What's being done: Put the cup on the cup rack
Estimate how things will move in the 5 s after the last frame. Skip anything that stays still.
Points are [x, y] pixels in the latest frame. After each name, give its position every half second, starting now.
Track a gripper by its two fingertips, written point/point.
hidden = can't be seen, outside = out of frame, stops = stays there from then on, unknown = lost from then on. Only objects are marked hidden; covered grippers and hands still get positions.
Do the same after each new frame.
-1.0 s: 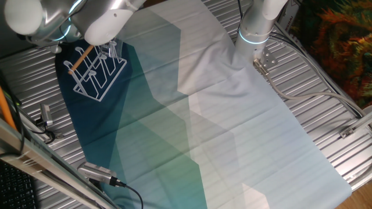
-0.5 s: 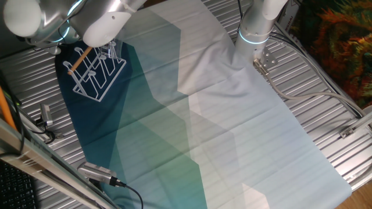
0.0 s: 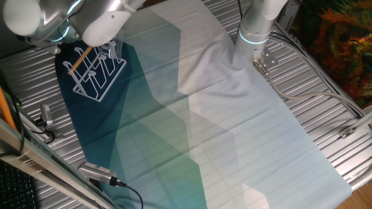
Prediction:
gripper: [108, 40]/[105, 38] [109, 40]/[104, 38] [111, 41]/[102, 37] [112, 38]/[104, 34] [115, 36]/[107, 32] [122, 32]/[115, 27] [131, 30]/[127, 27] [141, 36]/[138, 33] [147, 37]/[144, 33] [149, 37]/[146, 34] [151, 37]/[148, 34]

